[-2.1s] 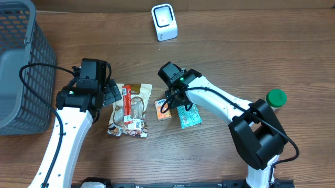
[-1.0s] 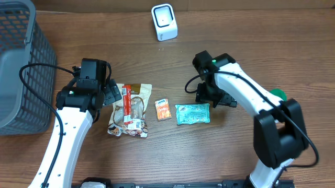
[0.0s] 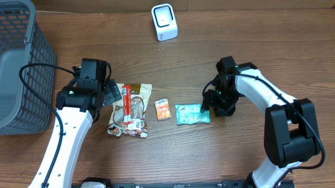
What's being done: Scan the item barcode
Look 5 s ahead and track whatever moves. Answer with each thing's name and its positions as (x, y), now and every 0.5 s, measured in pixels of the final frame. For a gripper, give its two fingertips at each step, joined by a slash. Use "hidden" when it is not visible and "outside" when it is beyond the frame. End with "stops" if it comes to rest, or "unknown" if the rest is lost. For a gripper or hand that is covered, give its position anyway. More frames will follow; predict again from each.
teal wipes packet: (193, 114) (193, 114) (193, 113) (194, 108) (194, 99) (194, 85) (200, 49) (203, 15) (192, 8) (183, 3) hidden
robot's right gripper: (202, 112)/(215, 115) (198, 114)/(210, 117) (200, 115)/(204, 116) (204, 105)/(205, 105) (204, 99)/(204, 99) (203, 85)/(203, 85) (214, 53)/(214, 53) (218, 7)/(218, 7) outside (195, 4)/(195, 4) (188, 1)/(188, 1)

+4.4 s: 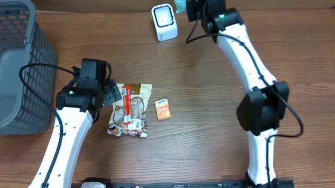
teal wipes packet: (183, 3) hidden hidden hidden hidden hidden hidden hidden (208, 66) (222, 90) (229, 98)
robot's right gripper: (196, 3)/(196, 3) outside (183, 8)/(183, 8) (178, 14)/(178, 14) (176, 21)/(176, 20) (168, 27)/(168, 27) (167, 25)/(167, 25) (180, 15)/(180, 14) (214, 63)/(215, 63) (232, 86)/(232, 86) (232, 88)/(245, 87)

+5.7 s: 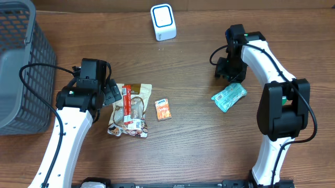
teal wipes packet: (229, 97) (229, 97) (229, 97) (230, 97) (231, 98) (238, 104) (248, 109) stops
robot's right gripper: (218, 79)/(230, 82) (223, 82)/(232, 84) (229, 90)/(238, 92) (228, 92)/(241, 94) (218, 79)/(231, 83) (215, 97)/(228, 100) (225, 103)/(239, 106) (179, 95)/(190, 98) (163, 99)/(171, 100) (161, 103)/(166, 103) (161, 108)/(165, 107)

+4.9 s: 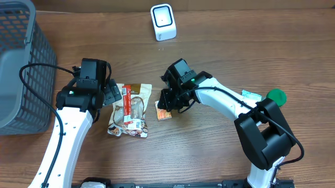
small orange tissue pack: (163, 109) (163, 109) (163, 109) (164, 109) (165, 109) (168, 107) (171, 105) (173, 104) stops
robot's right gripper: (160, 107)/(164, 107) (164, 108)/(168, 108) (164, 107)/(167, 107) (165, 110)/(166, 110) (169, 110)/(169, 110) (171, 108)/(171, 108) (175, 104)/(175, 104) (178, 102)/(178, 102) (182, 99)/(182, 99) (179, 96)/(179, 96) (177, 99)/(177, 99)

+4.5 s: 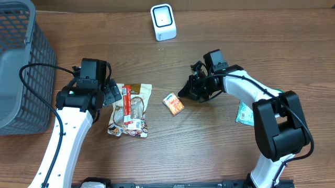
robot's right gripper: (179, 96)/(179, 96) (177, 99)/(177, 99) (178, 99)/(178, 99) (179, 101)/(179, 101) (180, 100)/(180, 100) (182, 100)/(182, 100) (186, 99)/(186, 99) (179, 108)/(181, 109) (180, 102)/(185, 103) (175, 106)/(179, 106) (173, 106)/(179, 106)

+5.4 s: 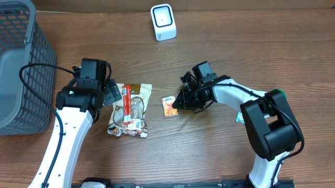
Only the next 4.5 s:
small orange tissue pack: (170, 107) (169, 104) (177, 100) (197, 95) (205, 94) stops
robot's right gripper: (174, 107)/(176, 107) (174, 107)/(174, 107) (182, 95)/(182, 95) (204, 95)/(204, 95) (211, 96)/(211, 96) (211, 96)/(211, 96) (211, 96)/(211, 96) (211, 95)/(211, 95) (211, 95)/(211, 95) (211, 89)/(211, 89)

